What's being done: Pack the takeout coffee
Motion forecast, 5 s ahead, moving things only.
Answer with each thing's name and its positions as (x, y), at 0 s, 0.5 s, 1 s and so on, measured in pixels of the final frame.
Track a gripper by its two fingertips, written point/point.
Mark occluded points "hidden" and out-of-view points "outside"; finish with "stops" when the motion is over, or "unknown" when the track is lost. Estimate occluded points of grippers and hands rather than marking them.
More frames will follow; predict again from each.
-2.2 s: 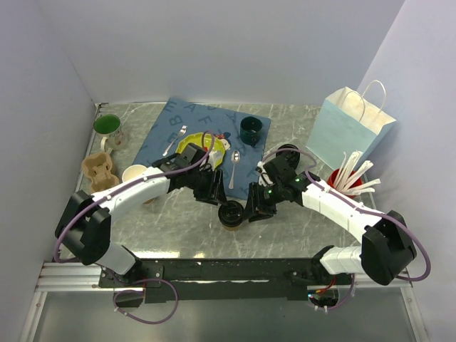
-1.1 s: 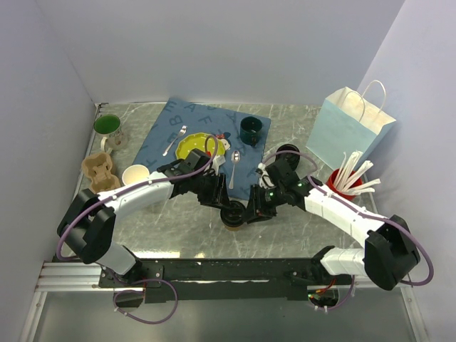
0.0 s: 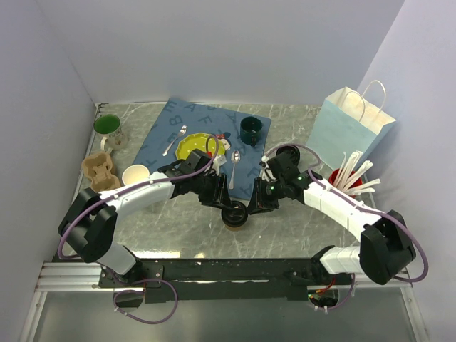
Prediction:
robot's right gripper: (247, 212)/(250, 212) (247, 213)/(249, 214) (252, 200)/(255, 200) (247, 200)/(250, 200) (244, 202)/(247, 202) (244, 202)/(246, 202) (245, 202)/(247, 202) (249, 193)/(253, 193) (242, 218)/(246, 217) (236, 220)/(239, 218) (235, 219)/(239, 217)

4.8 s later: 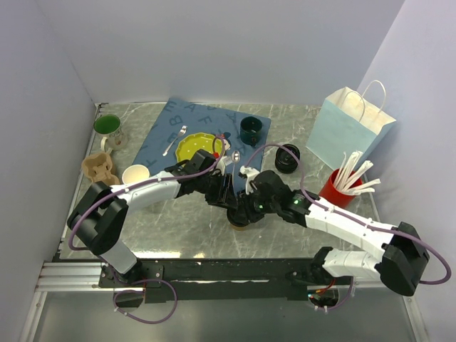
brown coffee cup with black lid: (239, 216) (240, 216) (241, 215) (241, 215) (241, 215) (249, 214) (288, 204) (294, 206) stops
robot's left gripper: (229, 208)/(237, 208) (231, 208)/(238, 208) (230, 197)/(244, 197) (211, 194)/(232, 195) (201, 194)/(223, 193) (199, 193)/(222, 192) (202, 187)/(224, 187) (196, 187)/(219, 186) (193, 177)/(217, 175) (190, 185)/(214, 182) (190, 186)/(215, 184)
robot's right gripper: (235, 219)/(238, 217) (238, 218)/(242, 216) (245, 200)/(251, 199) (254, 207)/(260, 207) (250, 210)/(256, 209) (256, 210)/(256, 210) (302, 202)/(302, 202) (305, 201)/(311, 203) (329, 124)/(340, 126) (329, 100)/(341, 100) (324, 91)/(335, 89)

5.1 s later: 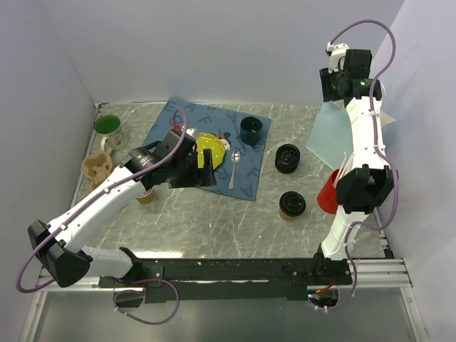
light blue paper bag: (350, 130) (349, 130) (346, 128) (337, 115) (321, 104) (292, 121) (262, 153) (244, 190) (234, 203) (219, 205) (208, 204)
robot's left gripper: (190, 185)/(215, 183) (191, 182)/(216, 182) (186, 182)/(212, 182) (164, 178)/(191, 175) (151, 175)/(178, 169) (139, 172)/(166, 163) (135, 162)/(159, 148) (134, 159)/(156, 142) (134, 175)/(157, 158) (133, 180)/(157, 164) (133, 180)/(157, 164)
robot's right gripper: (324, 95)/(334, 92) (325, 106)/(332, 104) (331, 101)/(331, 101) (337, 77)/(337, 77) (317, 58)/(317, 58) (273, 76)/(273, 76) (238, 124)/(238, 124) (220, 175)/(220, 175) (200, 197)/(200, 197) (183, 204)/(183, 204) (175, 200)/(175, 195)

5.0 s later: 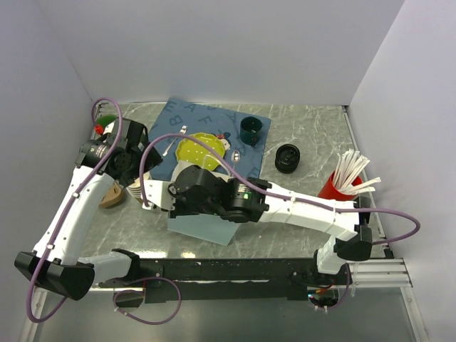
light blue paper bag: (208, 204) (210, 212) (229, 231) (223, 208) (221, 206) (221, 204) (219, 202) (216, 204) (214, 202) stops
robot's left gripper: (134, 180)/(157, 164) (133, 182)/(157, 165) (135, 188)/(158, 171) (148, 166)/(171, 154) (169, 166)/(187, 161) (174, 173)/(183, 172) (179, 172)/(180, 172) (180, 173)/(181, 173) (178, 174)/(179, 174) (178, 175)/(180, 175) (166, 187)/(180, 179)
robot's right gripper: (175, 199)/(175, 196) (170, 190)/(175, 174) (194, 193)/(197, 186) (187, 205)/(188, 197) (187, 215)/(187, 206) (188, 204)/(192, 186) (183, 214)/(187, 195) (185, 225)/(186, 210) (185, 207)/(183, 200) (187, 194)/(179, 192) (193, 133)/(202, 130)

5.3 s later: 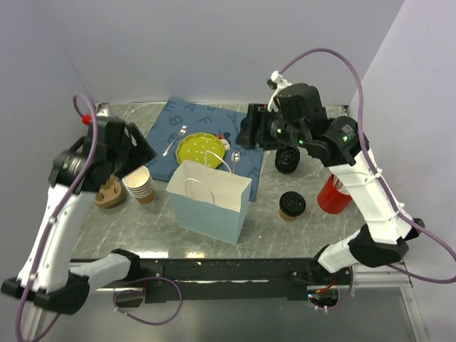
robot's left gripper: (134, 167)/(155, 154) (82, 177)/(90, 162) (89, 176)/(94, 162) (94, 184)/(104, 175) (92, 181)/(103, 174) (95, 178)/(106, 172) (97, 176)/(101, 174) (93, 175)/(105, 168) (90, 179)/(102, 172) (92, 176)/(104, 169) (96, 178)/(103, 173)
robot's right gripper: (236, 140)/(255, 140) (262, 169)/(280, 165) (258, 178)/(275, 170) (255, 176)/(272, 167) (256, 177)/(273, 168) stops

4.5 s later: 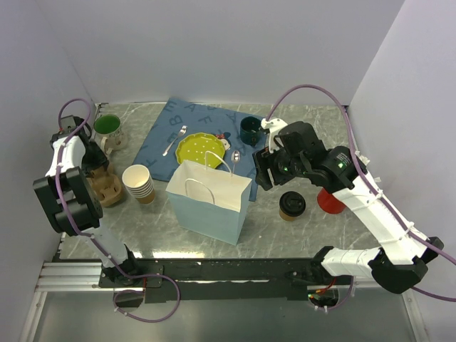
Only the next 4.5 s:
brown cardboard cup carrier: (102, 177) (102, 178) (102, 179) (100, 176) (98, 173) (91, 165) (99, 141) (134, 117) (150, 117) (160, 124)
robot's left gripper: (93, 177)/(105, 169) (96, 178)/(103, 173) (96, 179)/(103, 175) (92, 175)/(98, 171) (92, 174)/(98, 170) (81, 167)/(88, 162) (90, 145)/(96, 139) (129, 116)/(135, 110) (148, 121)/(154, 114) (158, 123)/(161, 115)
robot's right gripper: (257, 180)/(274, 170) (257, 180)/(274, 171) (257, 180)/(274, 171) (257, 181)/(274, 172) (257, 181)/(274, 171) (257, 181)/(274, 171) (264, 177)/(283, 169) (267, 178)/(285, 169) (265, 176)/(282, 166) (250, 169)/(265, 155)

